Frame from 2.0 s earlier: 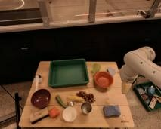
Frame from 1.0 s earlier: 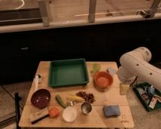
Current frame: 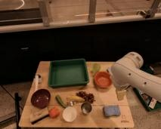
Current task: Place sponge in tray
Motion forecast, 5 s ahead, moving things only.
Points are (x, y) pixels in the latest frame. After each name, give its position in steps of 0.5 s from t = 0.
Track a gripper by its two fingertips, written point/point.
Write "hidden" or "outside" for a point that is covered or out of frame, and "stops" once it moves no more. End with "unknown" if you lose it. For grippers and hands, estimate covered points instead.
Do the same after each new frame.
robot's right gripper: (120, 99)/(112, 80) (120, 102)/(110, 82) (113, 104)/(103, 84) (107, 105)/(95, 86) (99, 105)/(86, 87) (91, 97)/(85, 89) (88, 91)/(87, 90) (87, 90)/(86, 89) (85, 89)/(84, 87) (84, 87)/(82, 86) (82, 86)/(81, 84)

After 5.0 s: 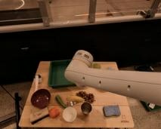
blue sponge: (112, 111) (112, 111) (112, 111) (112, 111) (112, 111) (112, 111) (112, 111) (111, 109) (110, 107) (109, 104) (109, 102)
robot's right gripper: (82, 86)/(81, 84) (82, 86)/(79, 82) (93, 94)/(84, 77) (100, 99)/(92, 80) (105, 105)/(98, 86) (107, 112)/(101, 94) (109, 122)/(104, 103) (114, 125)/(108, 105) (116, 123)/(110, 104) (113, 120)/(109, 107) (111, 114)/(111, 113)

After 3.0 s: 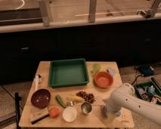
blue sponge: (112, 111) (111, 109) (110, 107) (109, 104) (109, 102) (108, 100) (107, 98) (106, 95) (106, 93) (105, 91) (104, 89)
robot's right gripper: (109, 122)/(104, 103) (114, 125)/(108, 105) (116, 123)/(110, 104) (113, 120)/(109, 107) (111, 114)/(111, 113) (112, 114)/(112, 113) (112, 111)/(112, 109) (112, 105)/(111, 104) (110, 100)/(110, 99) (107, 96)/(107, 95) (103, 91)/(103, 90)

